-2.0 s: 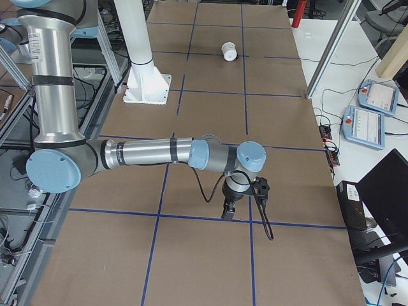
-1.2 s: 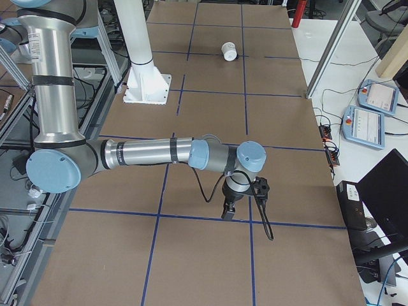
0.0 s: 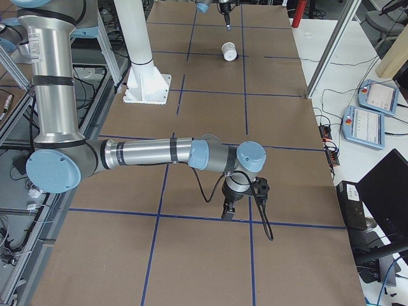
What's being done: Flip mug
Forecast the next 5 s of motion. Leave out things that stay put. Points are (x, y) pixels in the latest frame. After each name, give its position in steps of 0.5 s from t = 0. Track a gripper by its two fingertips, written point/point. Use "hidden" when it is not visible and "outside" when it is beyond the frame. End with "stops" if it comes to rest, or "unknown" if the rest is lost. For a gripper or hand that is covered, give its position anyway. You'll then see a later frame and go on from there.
white mug: (229, 52) (229, 52) (229, 52) (230, 52) (230, 52) (230, 52) (233, 51) (236, 54) (235, 64) (228, 76) (224, 82)
right gripper: (229, 30)/(229, 30) (230, 33)/(228, 35) (230, 36)/(227, 40) (227, 39)/(224, 43) (229, 42)/(228, 44) (232, 45)/(231, 45) (235, 44)/(235, 44) (239, 49)/(239, 49) (240, 62)/(239, 61) (233, 76)/(232, 76) (229, 84)/(228, 84)

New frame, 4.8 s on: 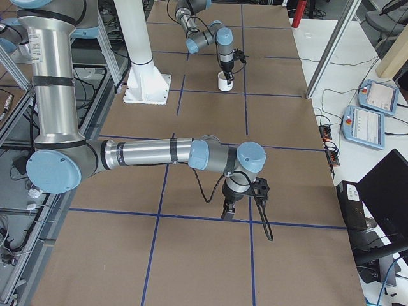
right gripper: (229, 84)/(229, 83) (228, 85)/(228, 84) (228, 83)/(227, 83) (231, 56)/(231, 55) (234, 28)/(234, 28) (236, 11)/(236, 11) outside outside outside outside outside

